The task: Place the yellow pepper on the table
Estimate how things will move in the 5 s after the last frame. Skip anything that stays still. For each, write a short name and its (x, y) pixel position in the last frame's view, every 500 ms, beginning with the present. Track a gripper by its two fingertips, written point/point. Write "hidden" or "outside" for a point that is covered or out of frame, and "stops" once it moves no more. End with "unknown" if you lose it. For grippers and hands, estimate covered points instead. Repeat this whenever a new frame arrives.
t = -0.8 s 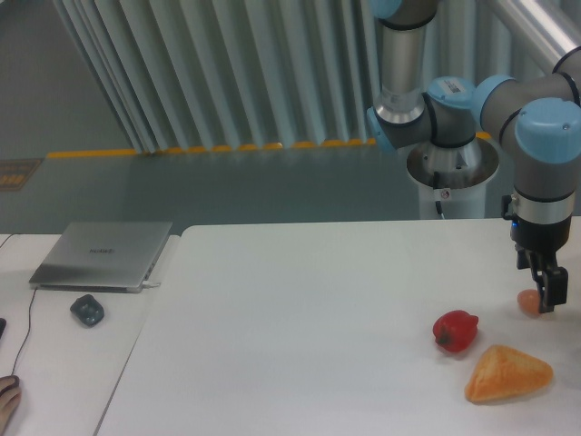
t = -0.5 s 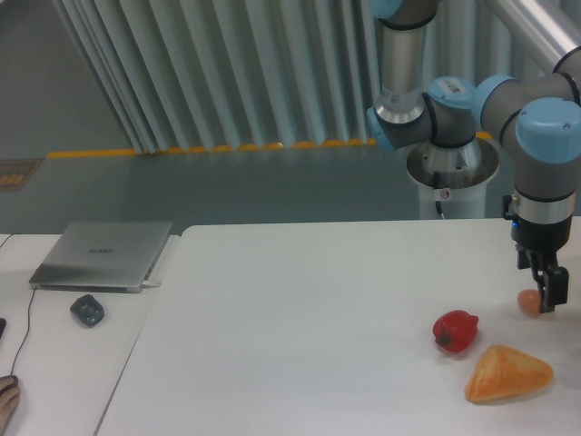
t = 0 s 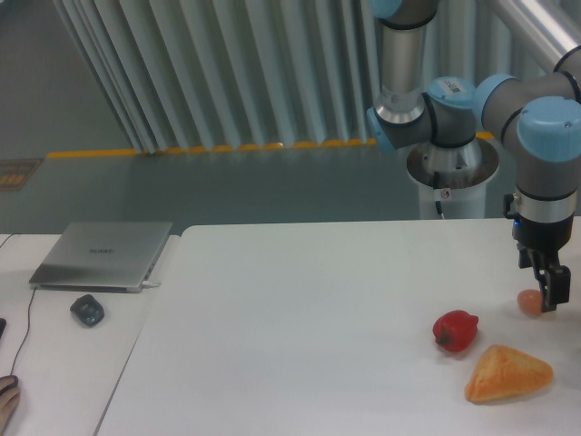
gripper: (548, 307)/(527, 267) (567, 304)/(542, 264) outside/(575, 254) outside outside outside outside outside outside outside outside

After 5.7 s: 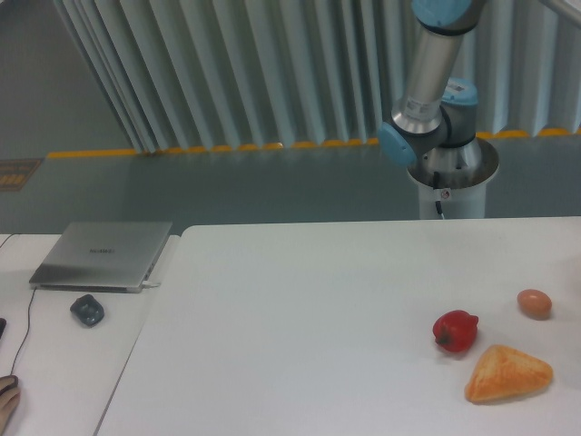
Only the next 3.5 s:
yellow bell pepper: hidden hidden (554, 298) (530, 327) (534, 337) (558, 350) stops
gripper: outside outside (561, 298)/(550, 288) (533, 340)/(520, 327) (536, 344)/(515, 325) (549, 341)/(513, 310) (545, 310)/(506, 278) (556, 290)/(530, 253)

